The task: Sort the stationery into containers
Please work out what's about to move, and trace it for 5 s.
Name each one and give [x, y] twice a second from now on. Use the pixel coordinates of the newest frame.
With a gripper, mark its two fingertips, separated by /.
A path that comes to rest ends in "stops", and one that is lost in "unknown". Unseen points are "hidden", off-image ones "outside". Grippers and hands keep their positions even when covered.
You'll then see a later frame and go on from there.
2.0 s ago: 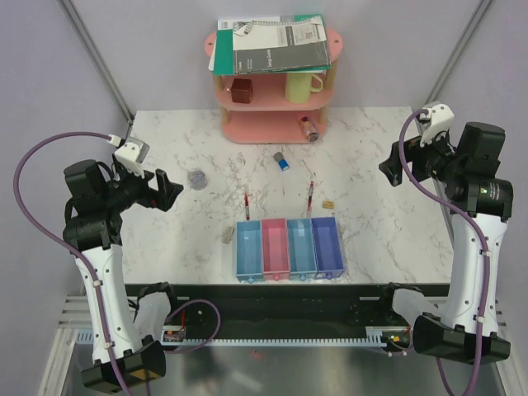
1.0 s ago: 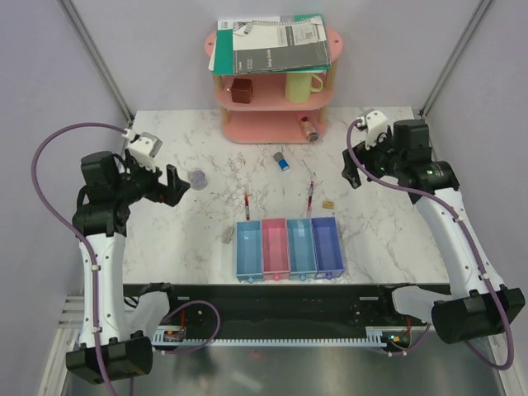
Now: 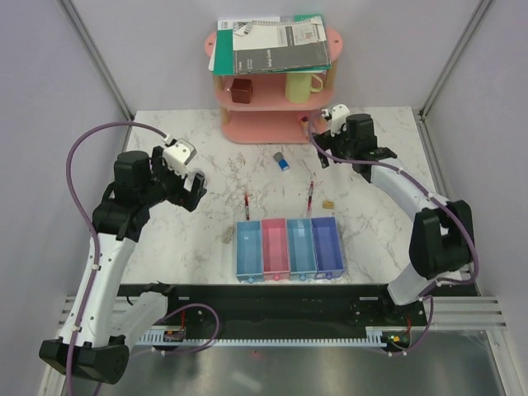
clear pen tube with pink cap: [309, 128] [309, 128] [309, 128] [309, 128] [309, 128] [309, 128] hidden hidden hidden hidden [315, 168]
robot's left gripper: [180, 171]/[205, 189] [182, 171]/[206, 190] [179, 157]/[203, 177] [174, 159]/[198, 179] [173, 160]/[197, 180] [171, 156]/[196, 177] [171, 154]/[196, 174] [176, 156]/[200, 177] [185, 161]/[207, 184] [220, 162]/[231, 183] [254, 155]/[251, 172]
robot's right gripper: [320, 155]/[343, 143] [306, 137]/[328, 126] [302, 144]/[322, 135] [301, 140]/[321, 131] [301, 133]/[319, 125] [302, 131]/[317, 126] [303, 132]/[316, 128] [308, 143]/[320, 138] [317, 144]/[329, 135] [333, 154]/[342, 137] [324, 182]/[329, 164]

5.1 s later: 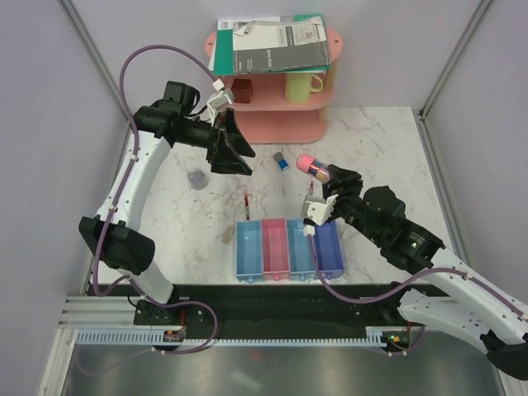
clear pen tube with pink cap: [315, 168] [302, 170] [297, 168] [294, 170] [294, 170] [293, 170] [293, 171] [294, 175] [293, 177] [283, 177] [260, 182]
robot's left gripper: [255, 155]/[252, 172] [277, 157]/[269, 171] [285, 155]/[277, 168] [293, 159]/[284, 172] [295, 163]/[288, 172] [293, 168]/[286, 176] [292, 168]/[288, 174] [294, 173]/[289, 179] [289, 173]/[286, 180] [271, 170]/[274, 178] [247, 168]/[252, 178]
robot's right gripper: [323, 182]/[328, 165] [312, 183]/[316, 170] [305, 180]/[311, 168] [298, 181]/[303, 169] [298, 182]/[303, 170] [297, 181]/[303, 170] [296, 180]/[302, 169] [294, 185]/[304, 166] [298, 185]/[308, 159] [310, 186]/[321, 156] [323, 181]/[337, 150]

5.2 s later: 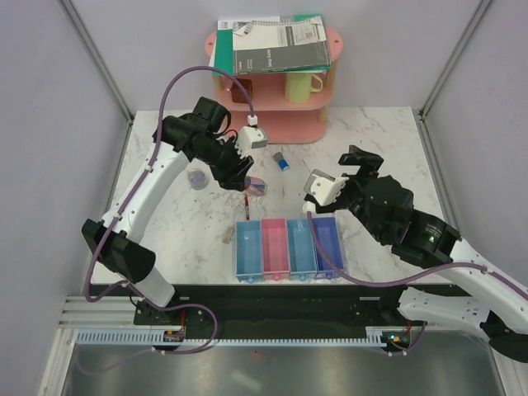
clear pen tube with pink cap: [252, 184] [246, 213] [247, 223] [248, 228] stops
robot's left gripper: [239, 178]/[244, 189] [236, 207]/[239, 219] [238, 219]/[240, 232] [243, 218]/[244, 231] [246, 217]/[247, 230] [247, 217]/[248, 234] [259, 199]/[261, 218] [251, 179]/[256, 203] [241, 164]/[250, 188] [230, 149]/[242, 167] [231, 152]/[243, 170]
robot's right gripper: [333, 177]/[349, 146] [341, 192]/[359, 161] [353, 184]/[379, 158] [353, 186]/[379, 161] [352, 186]/[379, 161] [351, 188]/[377, 164] [345, 183]/[373, 162] [318, 166]/[340, 150] [292, 158]/[309, 143] [274, 163]/[289, 147] [269, 158]/[283, 143]

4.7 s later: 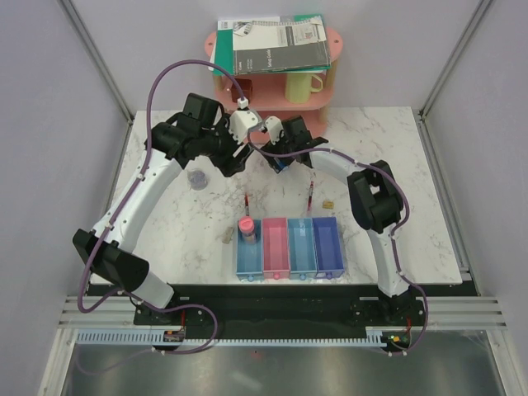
small blue and grey cylinder: [281, 161] [281, 161] [282, 161] [283, 161] [282, 161] [283, 157] [287, 147] [287, 139] [283, 138] [279, 137] [274, 137]
robot's left gripper: [231, 150]/[244, 168] [231, 152]/[243, 170] [230, 153]/[243, 170] [232, 157]/[243, 174] [232, 159]/[243, 176] [235, 170]/[245, 186] [246, 173]/[255, 186] [264, 166]/[265, 173] [272, 153]/[271, 156] [276, 143]/[274, 146] [281, 143]/[280, 146]
robot's right gripper: [271, 165]/[286, 150] [269, 154]/[283, 140] [274, 161]/[286, 147] [277, 162]/[284, 153] [277, 161]/[282, 155] [279, 152]/[285, 147] [289, 132]/[296, 131] [281, 131]/[287, 131] [280, 125]/[284, 124] [274, 129]/[278, 128] [264, 136]/[267, 134]

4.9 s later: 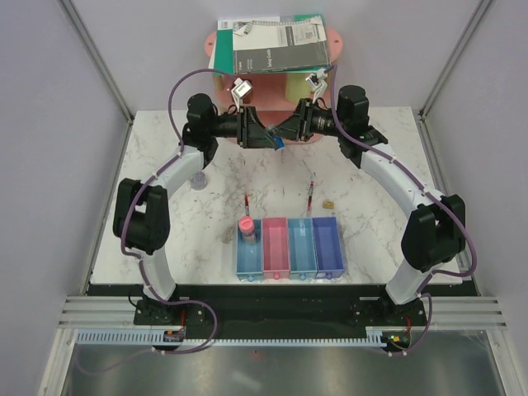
small blue and grey cylinder: [276, 137] [270, 137] [265, 136] [264, 132] [269, 124] [273, 125] [284, 132] [304, 156] [314, 169] stops
robot's left gripper: [280, 143]/[279, 145] [281, 142]/[279, 145] [283, 145]/[281, 149] [284, 147]/[281, 150] [283, 149]/[280, 152] [277, 146]/[274, 148] [271, 144]/[270, 146] [261, 148]/[264, 152] [254, 156]/[258, 162] stops
robot's right gripper: [270, 133]/[274, 131] [262, 134]/[265, 132] [259, 131]/[262, 129] [259, 126]/[263, 124] [266, 117]/[269, 115] [267, 121]/[270, 119] [278, 123]/[283, 121] [298, 150]/[305, 147] [311, 167]/[317, 163] [311, 168]/[321, 161] [311, 170]/[326, 159]

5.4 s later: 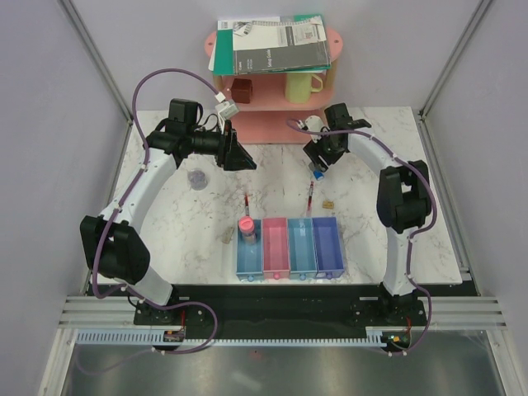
small blue and grey cylinder: [316, 171] [316, 171] [316, 171] [314, 172] [314, 172] [312, 162] [312, 132] [330, 119] [335, 114] [339, 108] [343, 104]
robot's left gripper: [252, 159]/[256, 166] [251, 161]/[255, 168] [251, 161]/[255, 168] [251, 162]/[255, 169] [250, 162]/[254, 170] [250, 166]/[255, 174] [277, 165]/[285, 179] [292, 143]/[300, 162] [313, 129]/[320, 142] [330, 141]/[335, 147] [337, 144]/[340, 150]
robot's right gripper: [318, 170]/[329, 158] [312, 165]/[323, 154] [309, 171]/[318, 162] [304, 169]/[312, 162] [305, 168]/[311, 163] [304, 157]/[311, 153] [298, 121]/[306, 117] [326, 105]/[334, 104] [332, 98]/[337, 100] [339, 90]/[343, 93] [345, 89]/[349, 91]

